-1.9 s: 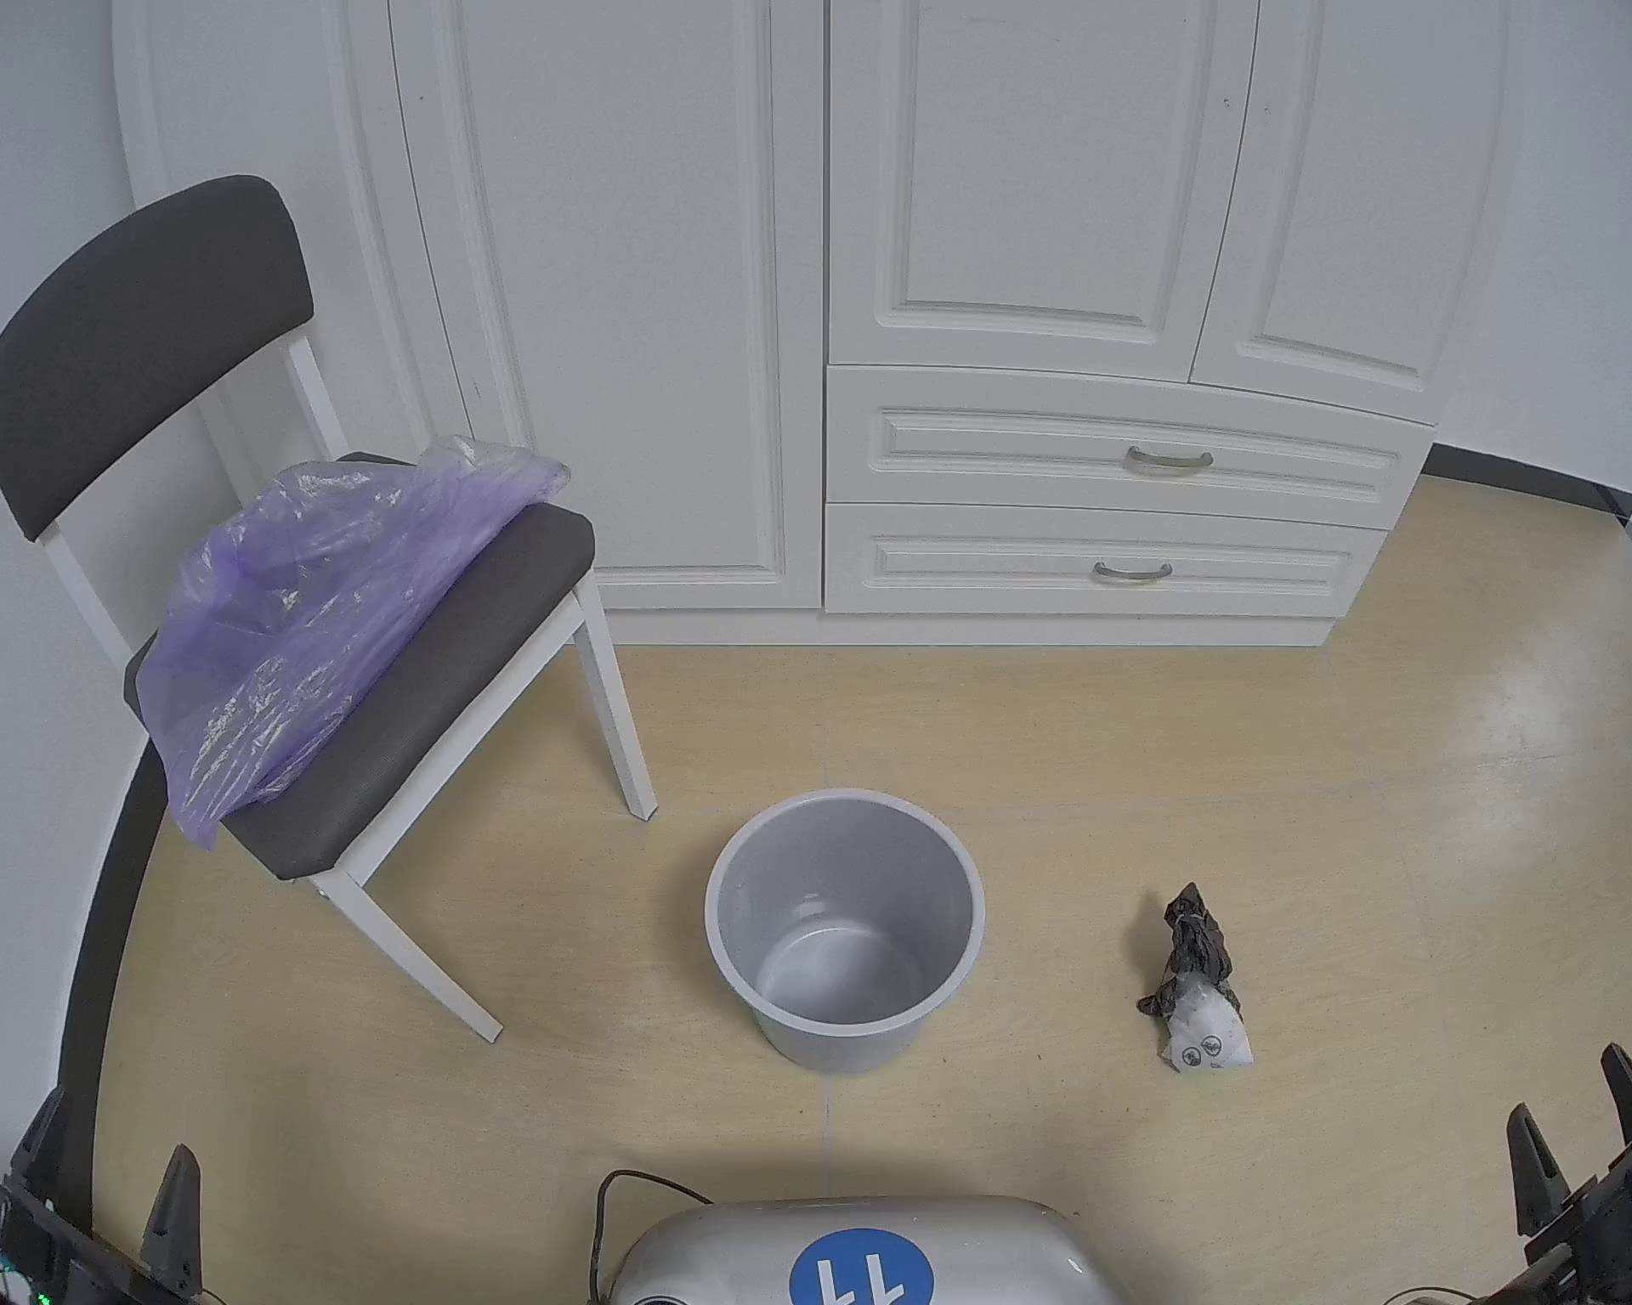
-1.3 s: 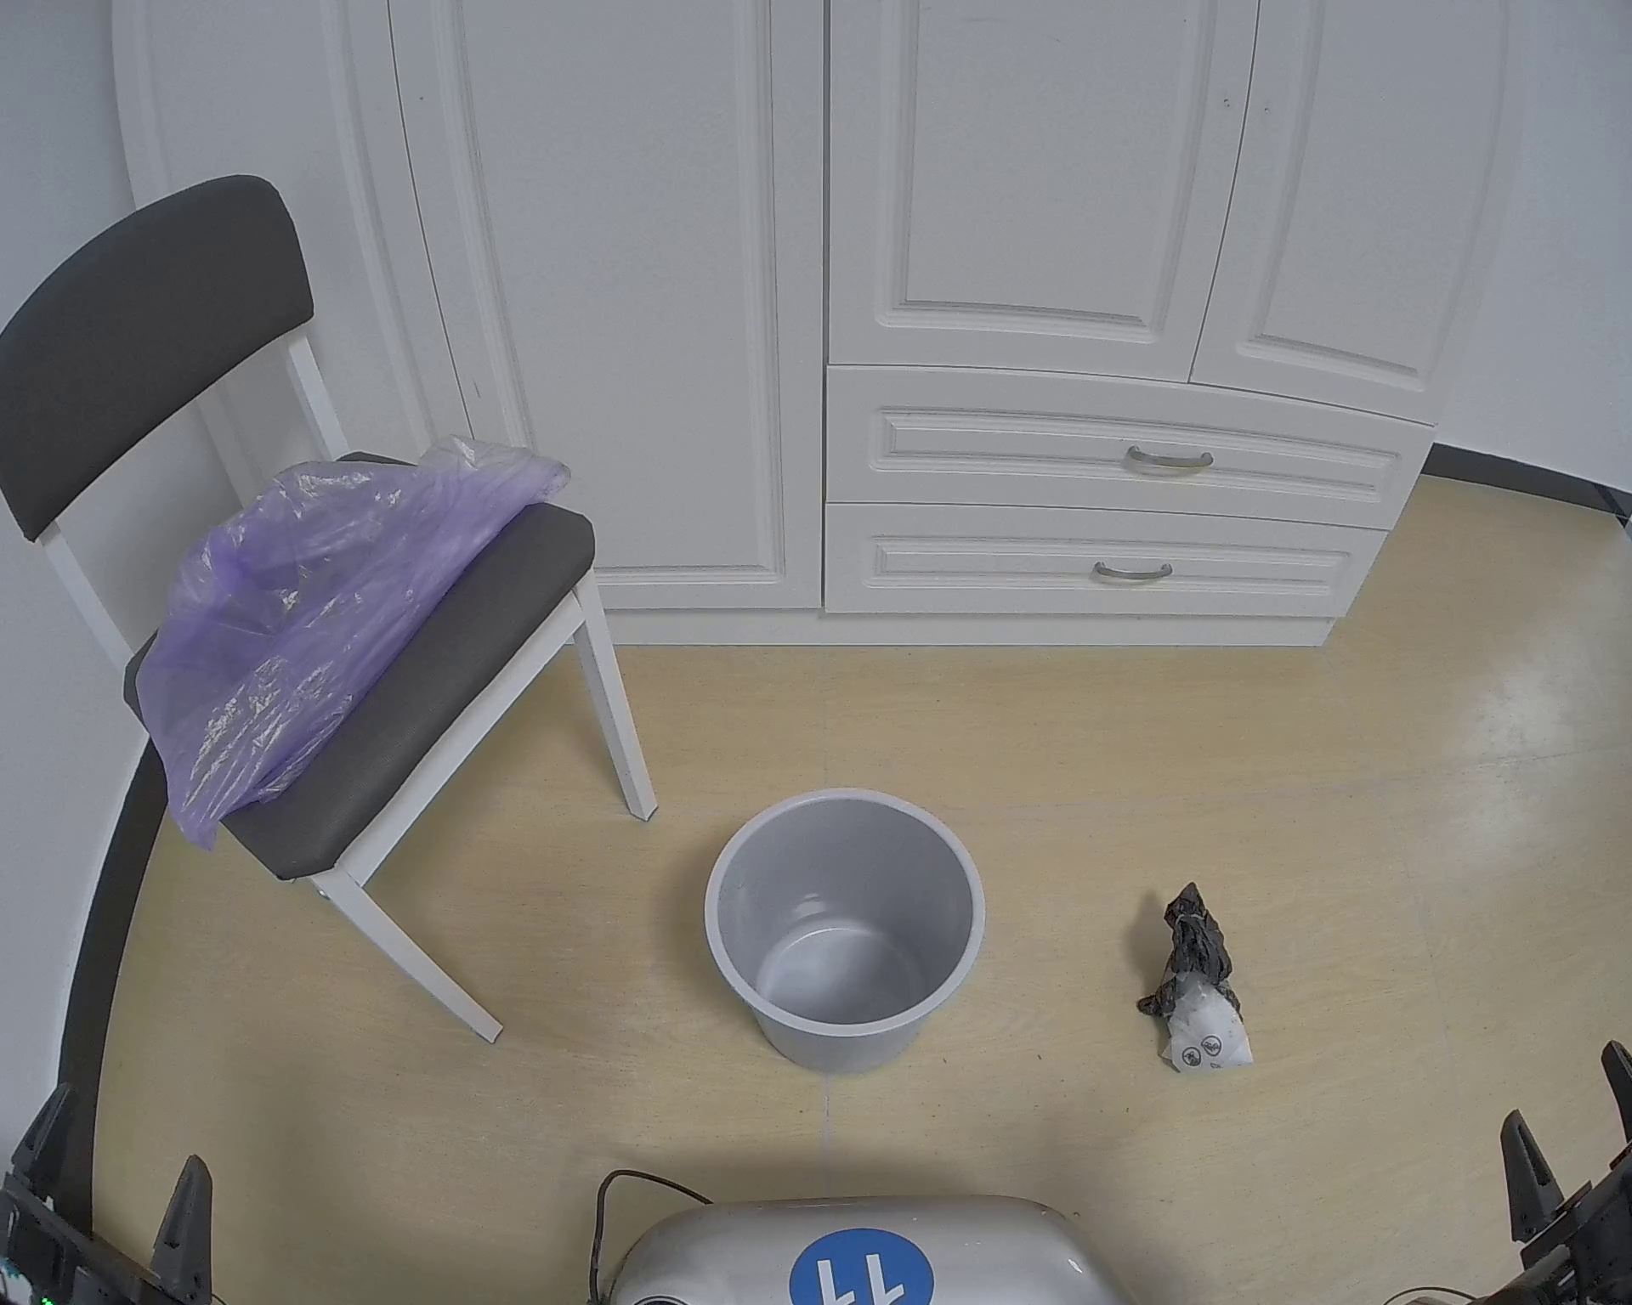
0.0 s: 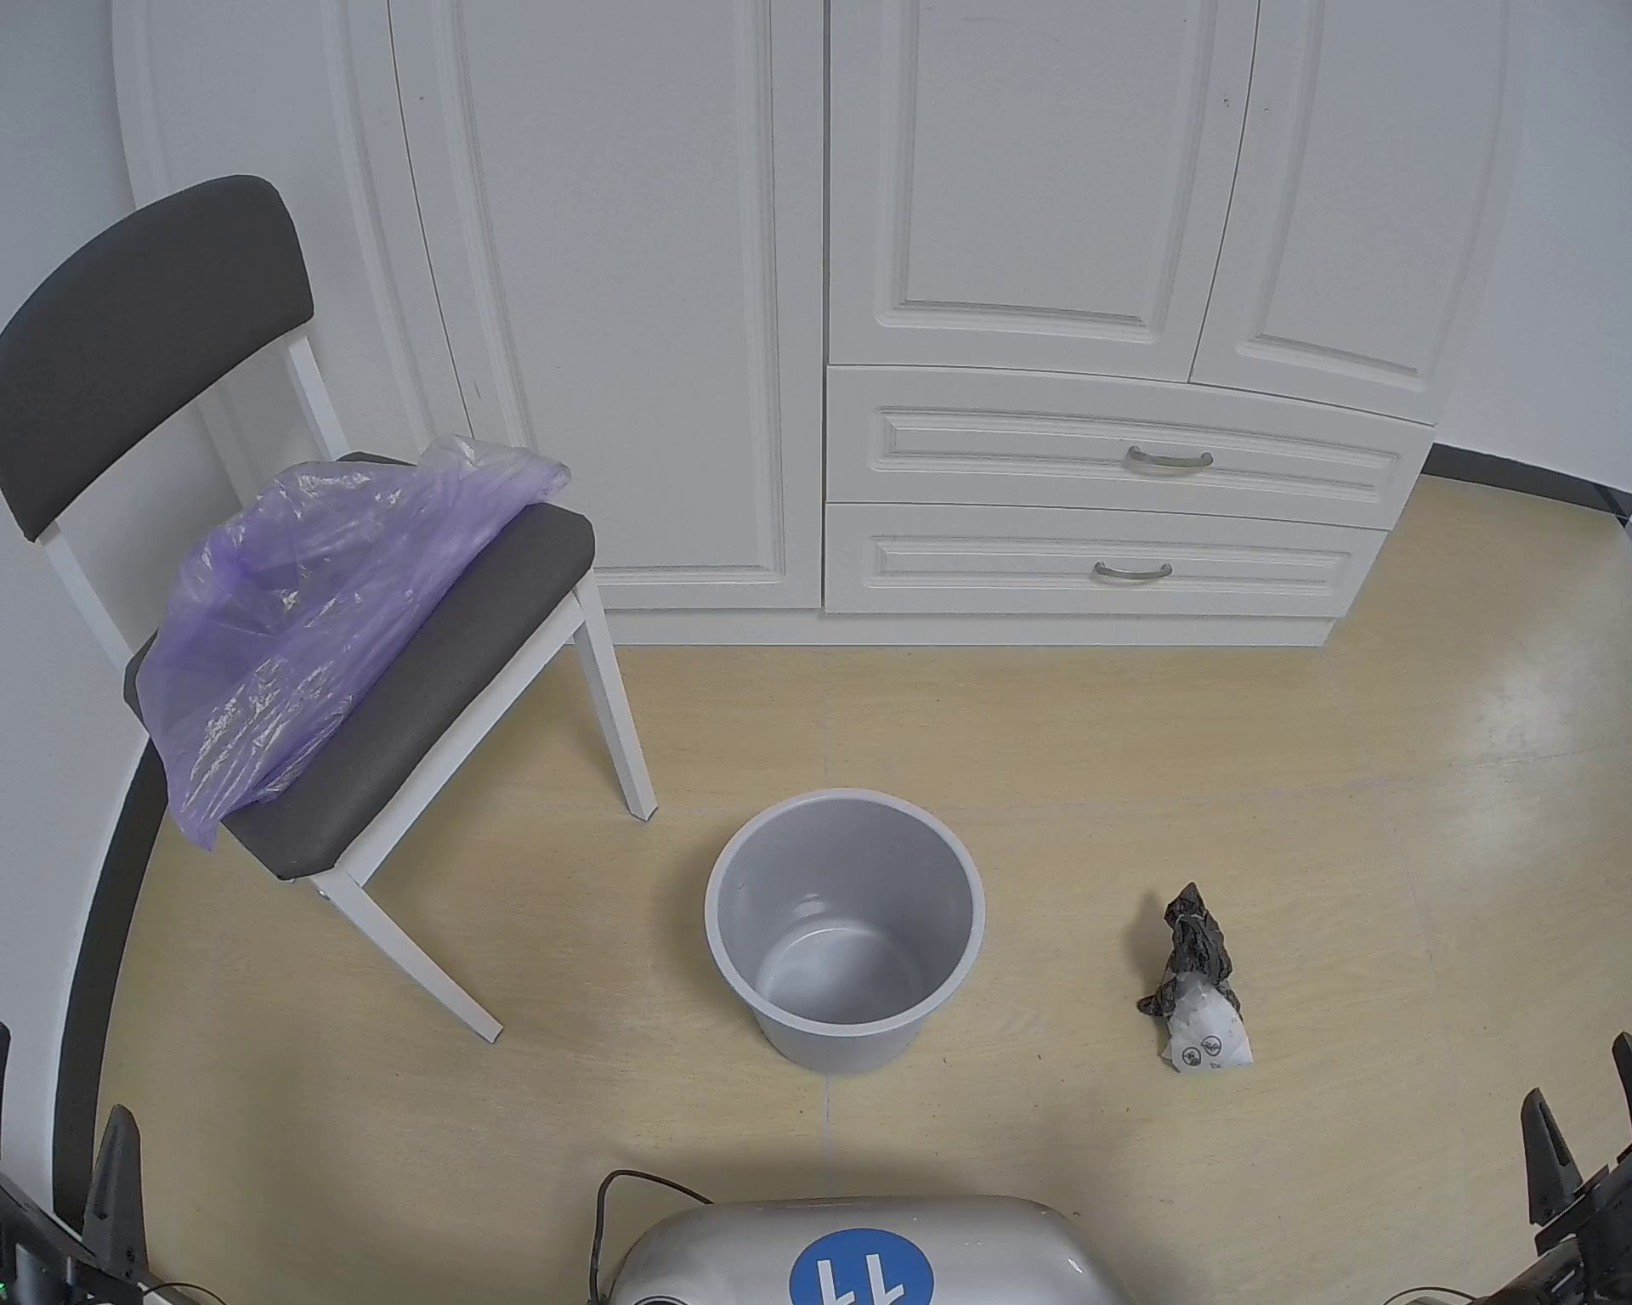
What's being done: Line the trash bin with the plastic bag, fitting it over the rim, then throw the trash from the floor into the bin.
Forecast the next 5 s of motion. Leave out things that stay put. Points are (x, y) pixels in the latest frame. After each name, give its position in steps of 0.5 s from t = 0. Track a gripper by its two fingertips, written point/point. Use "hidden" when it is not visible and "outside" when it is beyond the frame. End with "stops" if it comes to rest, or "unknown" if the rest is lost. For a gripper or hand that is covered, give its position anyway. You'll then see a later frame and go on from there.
robot's left gripper: (4, 1032)/(122, 1112) outside/(74, 1094) outside/(93, 870) (153, 664)/(270, 754) (203, 657)/(305, 745) (202, 659)/(299, 744) (194, 624)/(291, 701) (160, 594)/(258, 664) (184, 613)/(281, 680) (230, 634)/(244, 644) (249, 615)/(255, 617)
robot's right gripper: (1530, 1098)/(1615, 1044) outside (1595, 799)/outside (1505, 775)/(1585, 768) (1486, 778)/(1569, 770) (1488, 771)/(1570, 765) (1496, 758)/(1575, 752) (1484, 765)/(1563, 753) (1467, 785)/(1547, 769) stops

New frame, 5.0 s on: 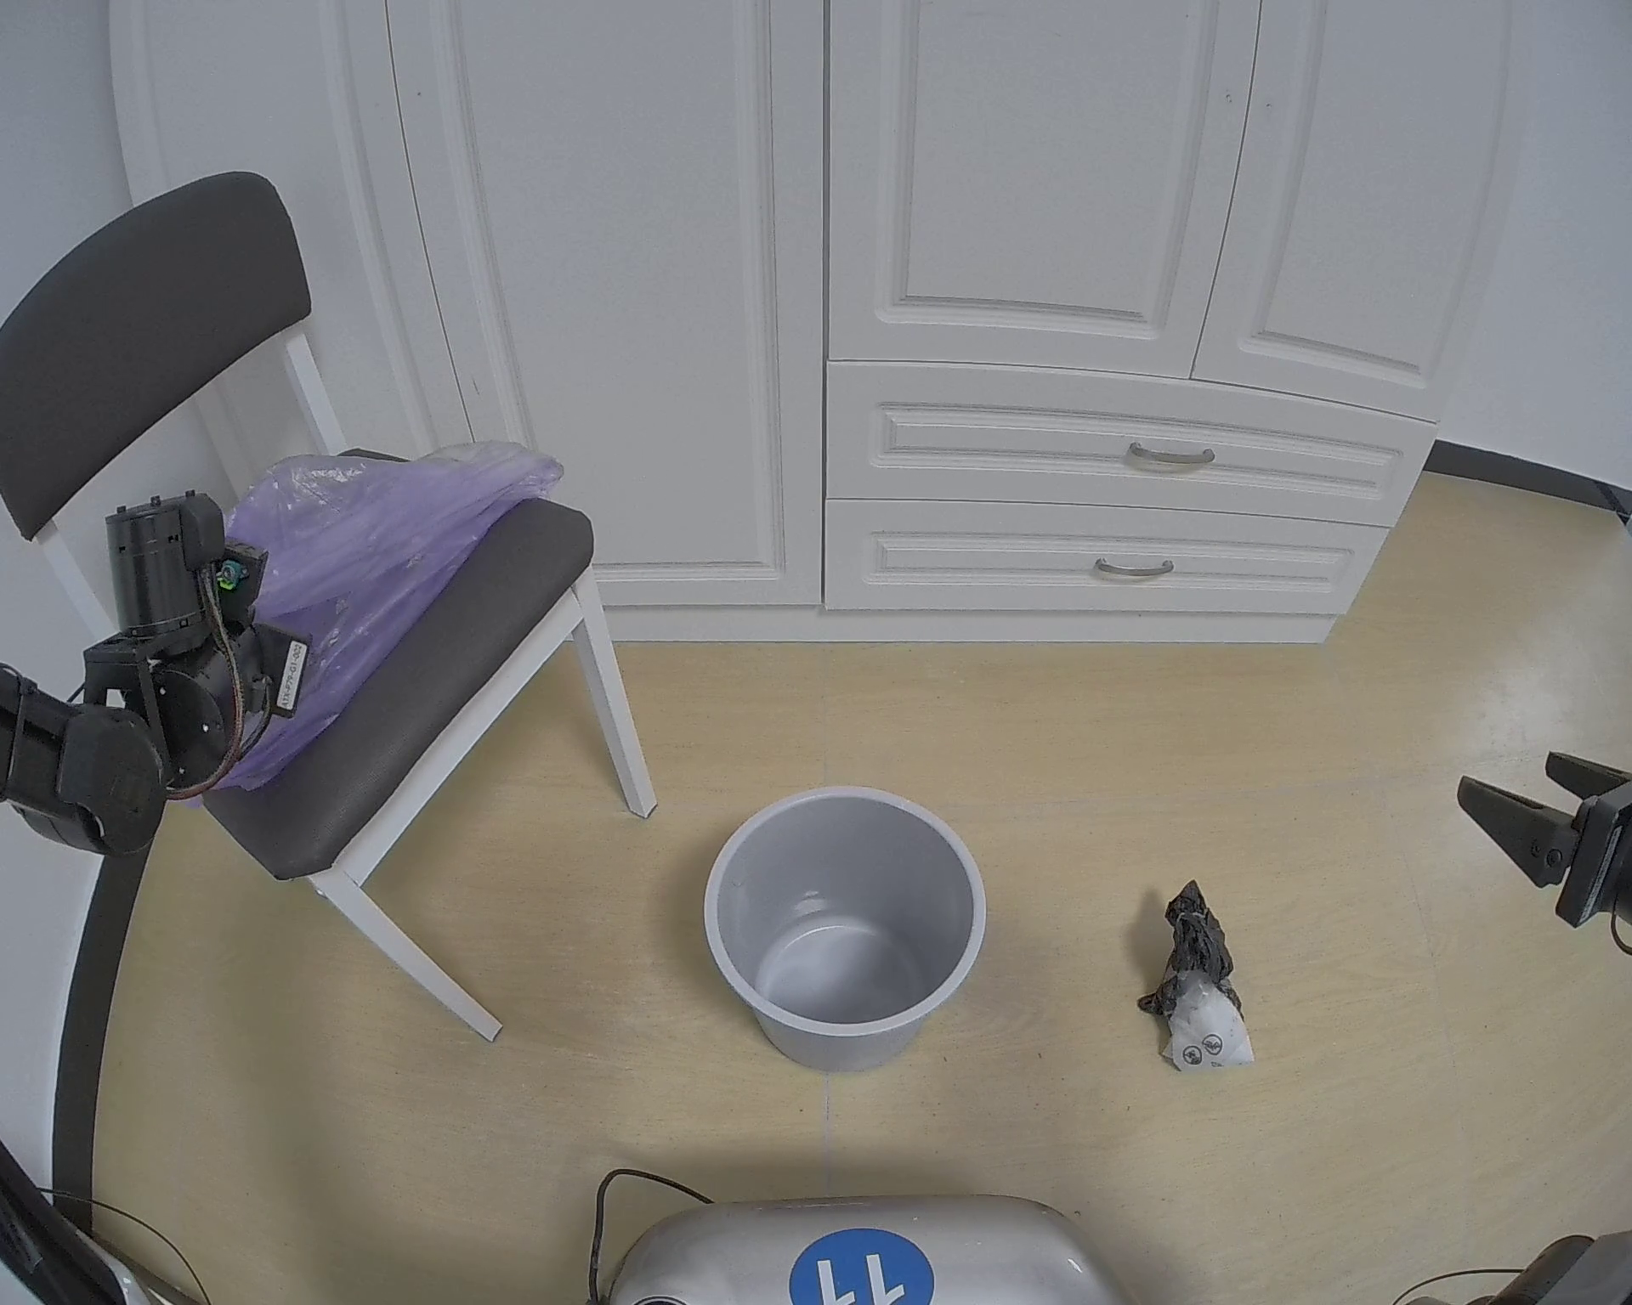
purple plastic bag: (326, 596) (416, 619) (545, 634) (675, 649) (737, 688) (701, 752) (714, 775) (719, 715) (694, 649) (642, 613) (637, 620)
robot's left gripper: (249, 615)/(255, 617) (409, 547)/(417, 546) (533, 451)/(541, 448) (595, 415)/(605, 411) (626, 451)/(636, 448) (665, 437)/(675, 433) (645, 434)/(655, 430) (548, 242)/(554, 232) (470, 142)/(473, 130) (426, 113)/(428, 99) (427, 118)/(429, 106)
robot's right gripper: (1465, 788)/(1548, 763) (1433, 752)/(1517, 738) (1078, 689)/(1202, 715) (943, 810)/(1082, 817) (1005, 814)/(1138, 817) (1036, 760)/(1151, 794) (977, 872)/(1094, 885) (935, 915)/(1031, 918) (929, 932)/(1006, 923) (901, 975)/(987, 959) (874, 978)/(968, 962)

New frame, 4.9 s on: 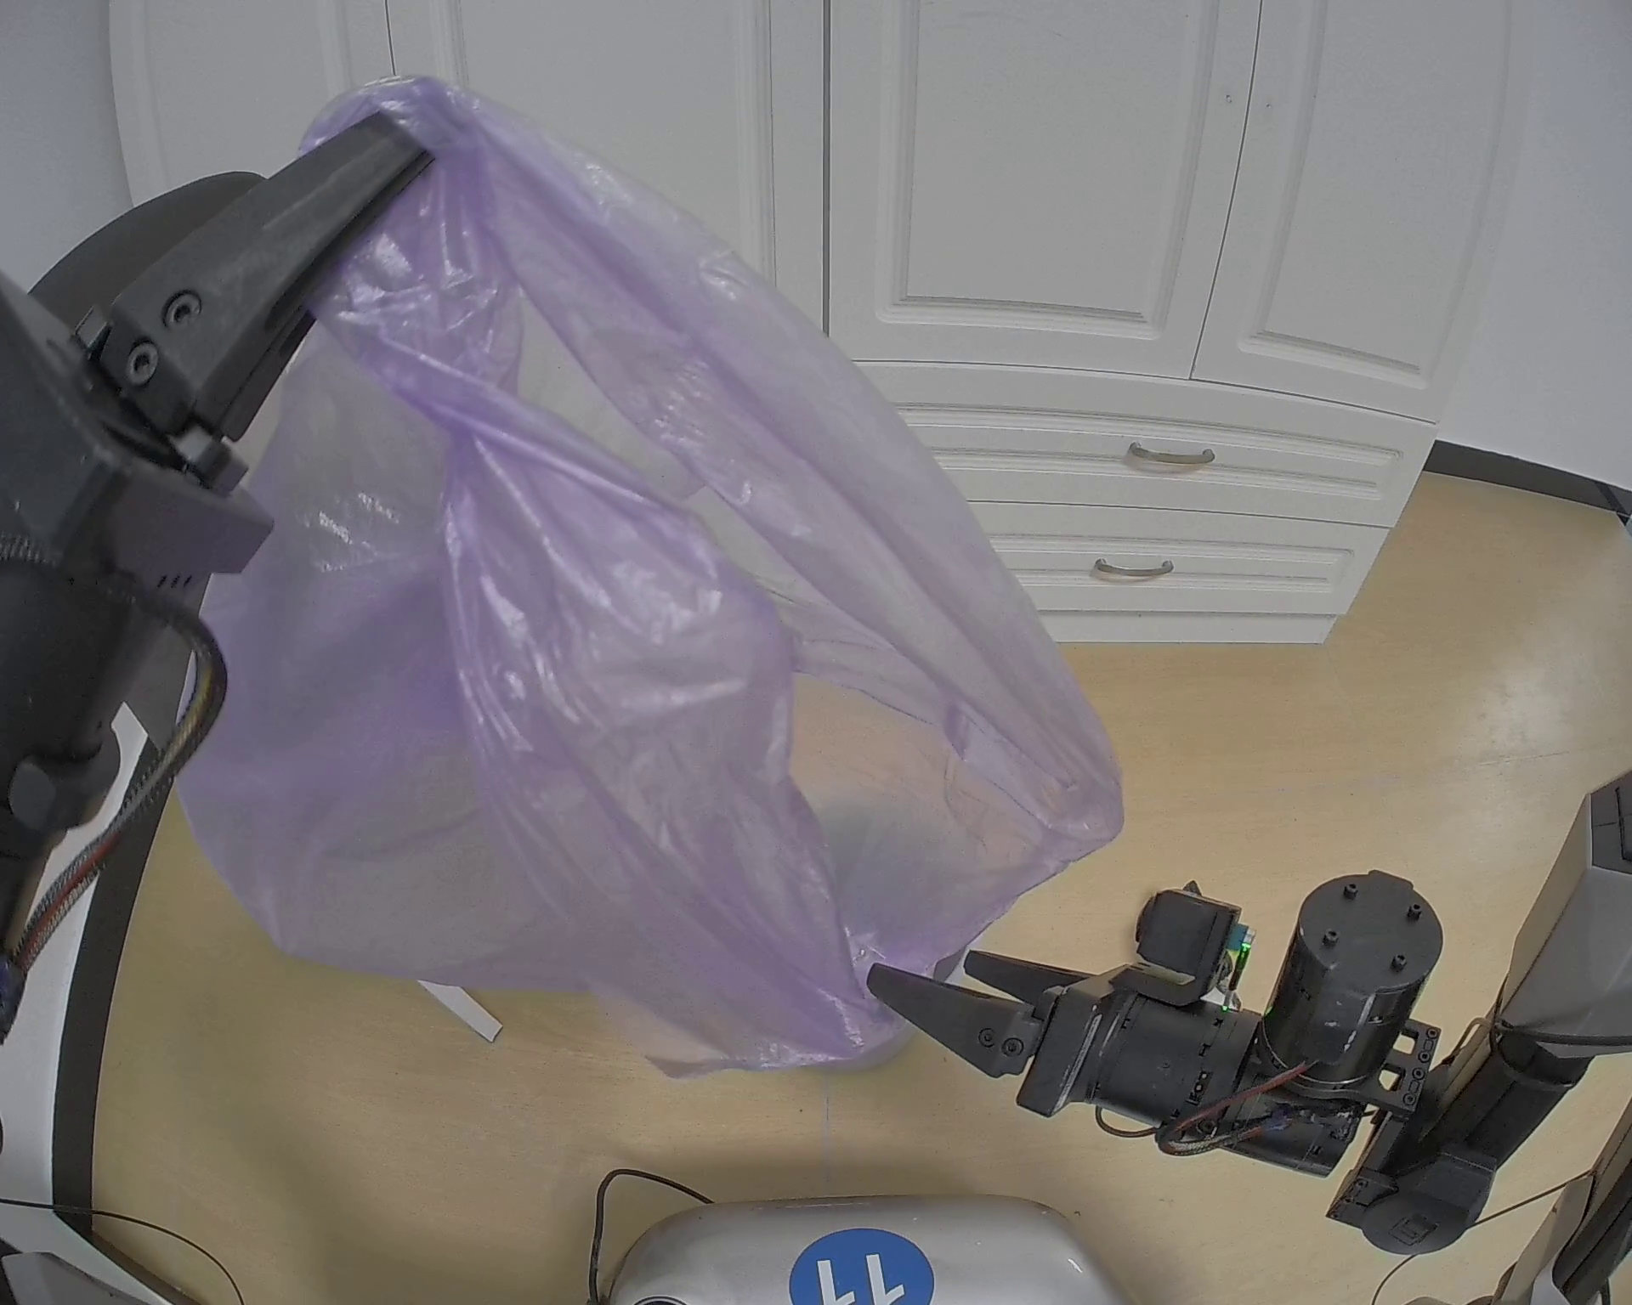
purple plastic bag: (637, 619) (633, 621) (635, 623) (653, 627) (804, 695) (929, 760) (959, 790) (968, 789) (926, 806) (906, 832) (903, 826)
robot's left gripper: (431, 120)/(432, 107) (424, 110)/(425, 97) (425, 107)/(426, 94) (467, 120)/(469, 106) (583, 382)/(589, 377) (606, 588)/(613, 587) (644, 607)/(651, 606) (669, 663)/(674, 662) (684, 686)/(690, 684) stops
robot's right gripper: (879, 980)/(971, 963) (851, 963)/(952, 954) (844, 969)/(935, 961) (910, 947)/(915, 946) (1084, 849)/(1089, 847) (1168, 826)/(1173, 824) (1225, 904)/(1230, 902) (1211, 807)/(1217, 805) (1114, 868)/(1120, 866) (1064, 897)/(1070, 895) (1052, 887)/(1057, 887)

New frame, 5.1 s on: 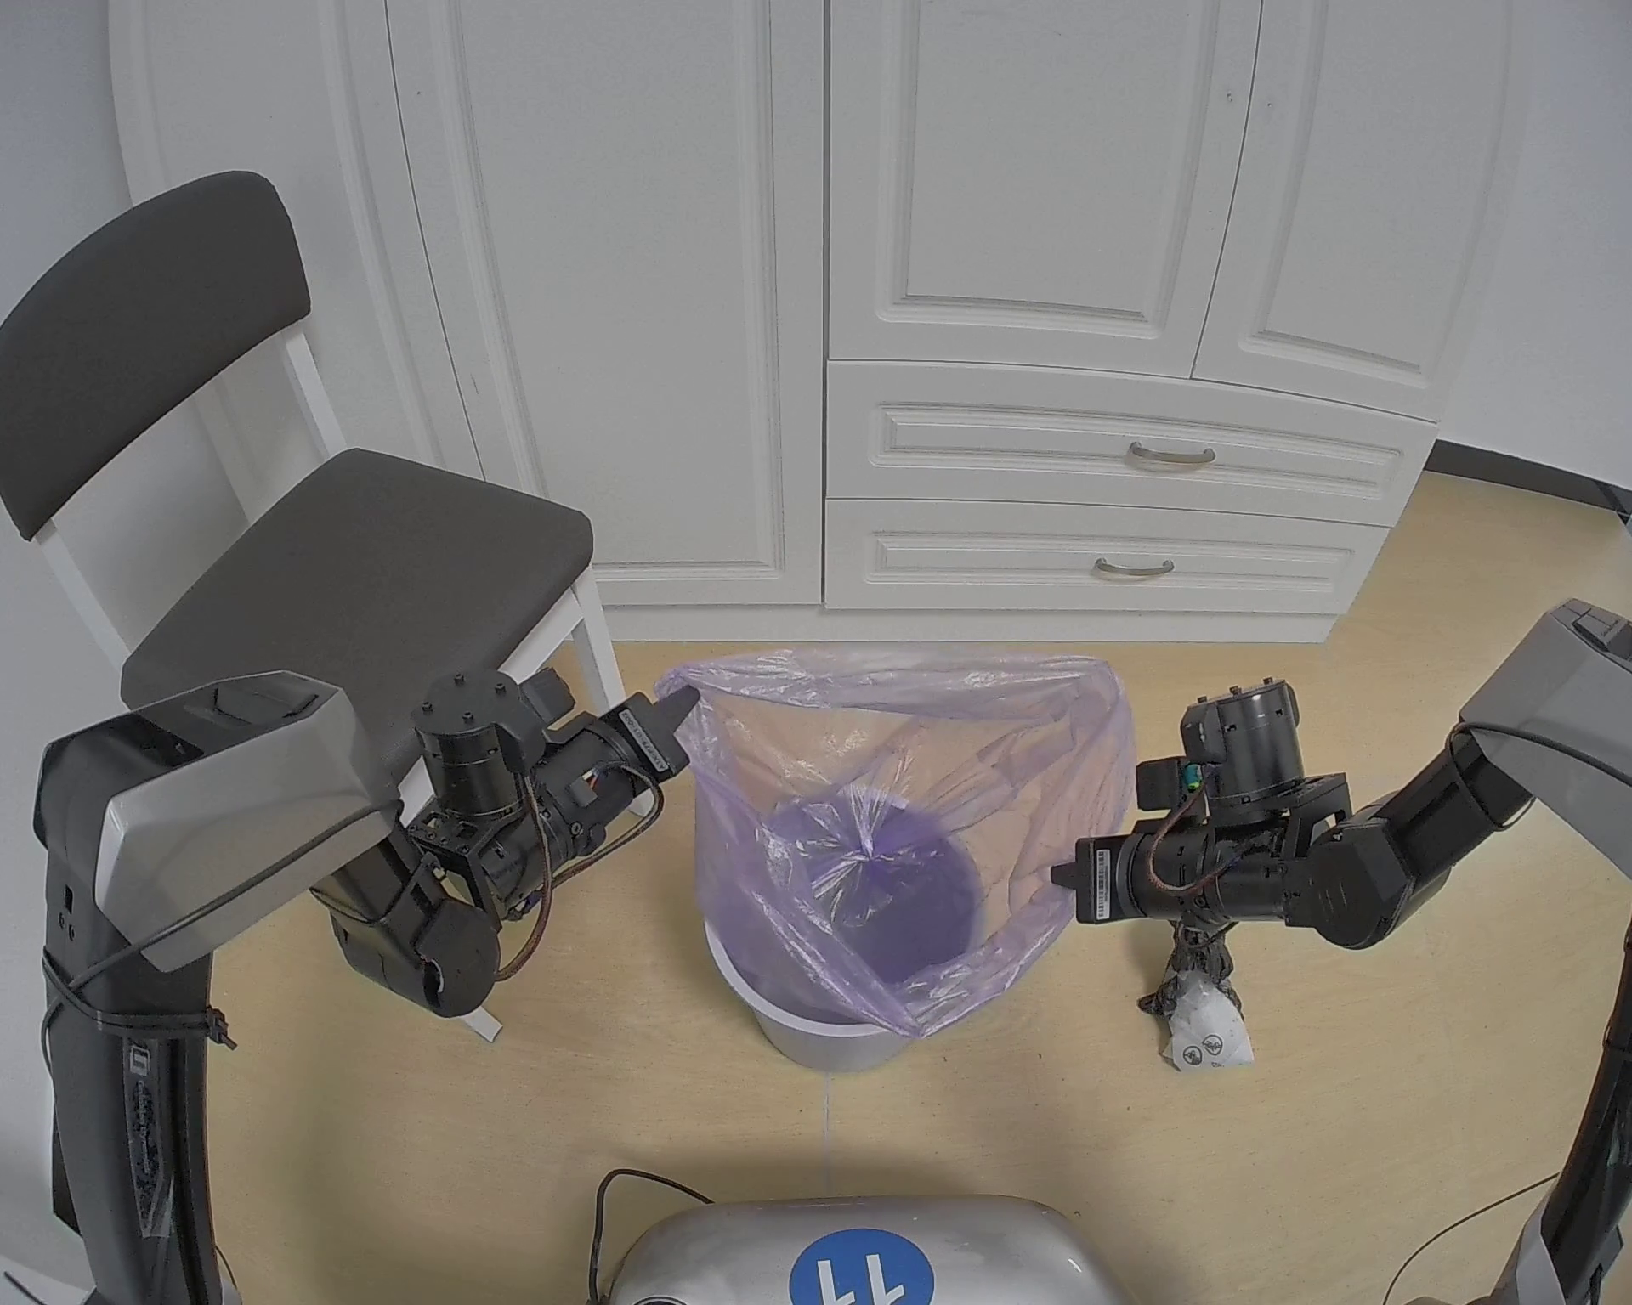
purple plastic bag: (903, 823) (913, 822) (891, 857) (873, 911) (859, 943) (854, 946) (858, 942) (865, 941) (870, 939) (868, 928) (867, 924)
robot's left gripper: (689, 693)/(693, 691) (721, 698)/(725, 695) (683, 767)/(686, 764) (669, 852)/(674, 851) (659, 864)/(664, 863) (660, 853)/(665, 852) (647, 842)/(651, 841) (665, 836)/(670, 835) (667, 836)/(673, 835) (629, 830)/(718, 816) (629, 835)/(717, 822)
robot's right gripper: (1057, 877)/(1062, 876) (1071, 846)/(1076, 846) (1065, 872)/(1070, 872) (1036, 922)/(1040, 921) (1055, 1002)/(1060, 1000) (1021, 991)/(1026, 990) (1006, 1005)/(1060, 990) (1033, 1044)/(1123, 974) (976, 956)/(1086, 890) (967, 893)/(1085, 839) (1010, 869)/(1028, 862)

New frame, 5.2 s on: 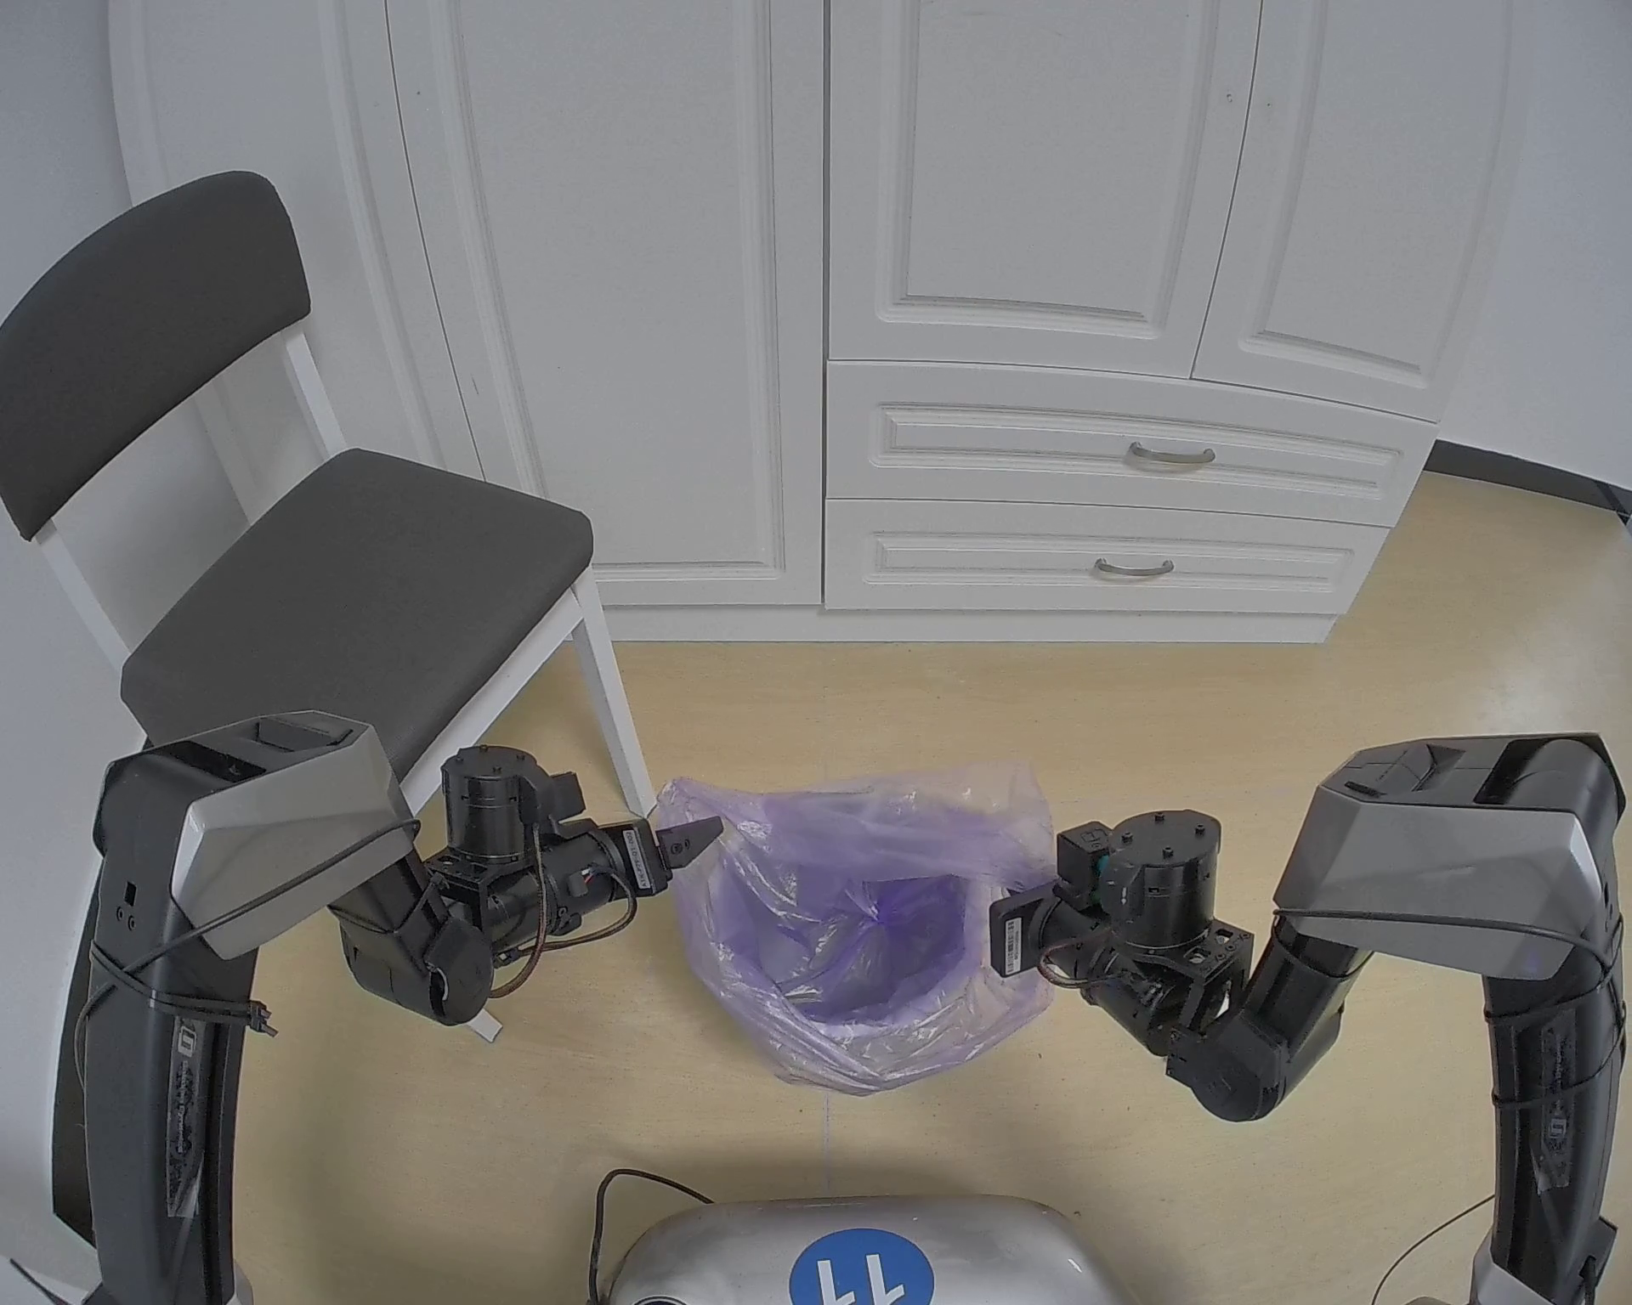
purple plastic bag: (867, 923) (826, 943) (819, 943) (831, 932) (837, 929) (843, 928) (858, 914) (865, 907) stops
robot's left gripper: (628, 835)/(717, 822) (598, 837)/(685, 825) (593, 840)/(680, 831) (610, 848)/(697, 840) (620, 845)/(709, 837) (623, 848)/(712, 842) (626, 856)/(719, 852) (637, 840)/(732, 833) (627, 832)/(722, 814) (621, 828)/(715, 808) (607, 816)/(700, 794)
robot's right gripper: (1006, 868)/(1011, 866) (899, 941)/(904, 942) (881, 913)/(886, 915) (906, 899)/(911, 902) (916, 895)/(932, 901) (913, 869)/(1016, 894) (965, 837)/(1066, 860) (980, 785)/(1072, 827) (973, 804)/(1063, 845) (1005, 808)/(1101, 847) (1014, 816)/(1105, 854)

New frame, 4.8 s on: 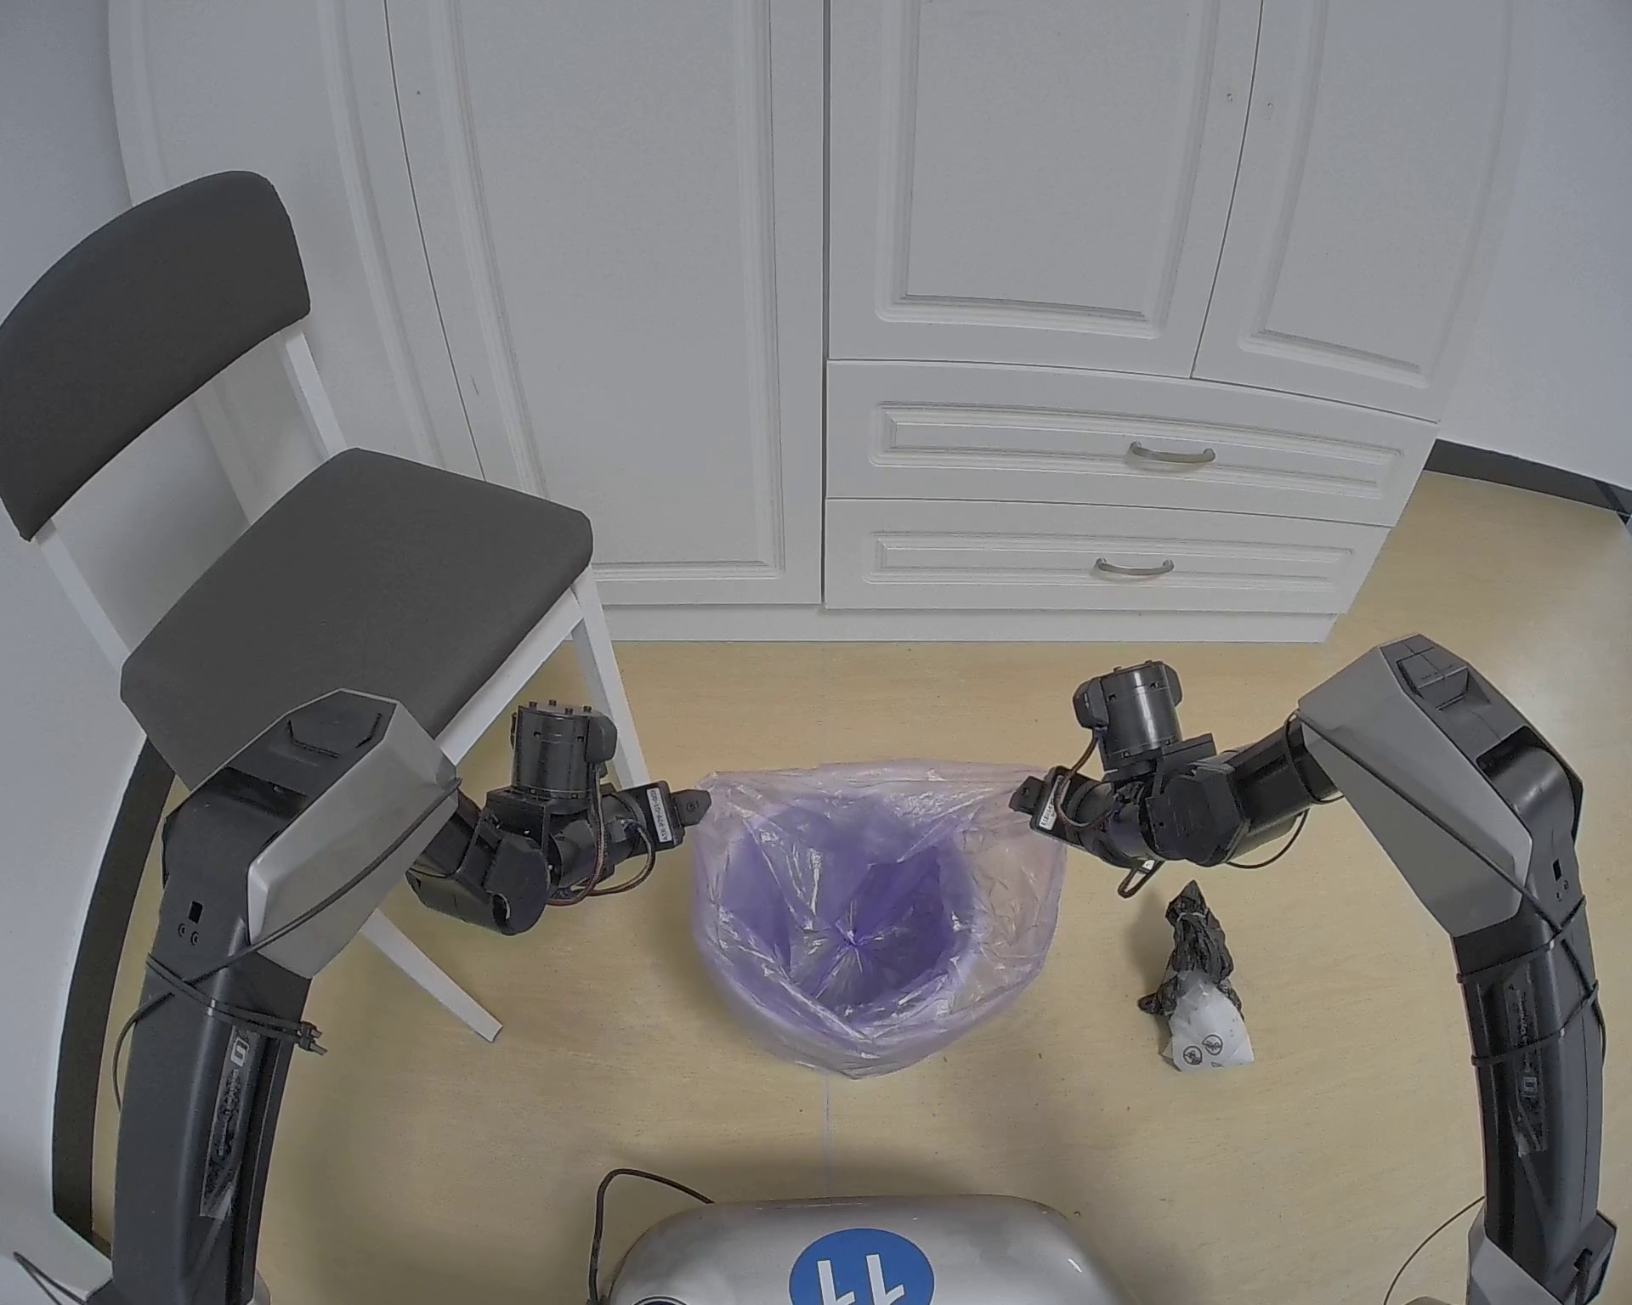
robot's left gripper: (609, 818)/(704, 796) (598, 804)/(692, 778) (592, 831)/(686, 807) (577, 851)/(673, 830) (576, 820)/(679, 804) (608, 802)/(714, 793) (615, 884)/(722, 901) (588, 896)/(689, 918) (591, 925)/(687, 947) (593, 925)/(690, 948) (605, 854)/(701, 874)
robot's right gripper: (1018, 806)/(1112, 844) (999, 814)/(1086, 857) (988, 839)/(1075, 878) (997, 844)/(1084, 882) (1030, 835)/(1126, 862) (978, 845)/(1072, 878) (1000, 955)/(1102, 941) (977, 1023)/(1079, 999) (972, 1043)/(1073, 1018) (997, 1001)/(1099, 980) (1013, 972)/(1113, 954)

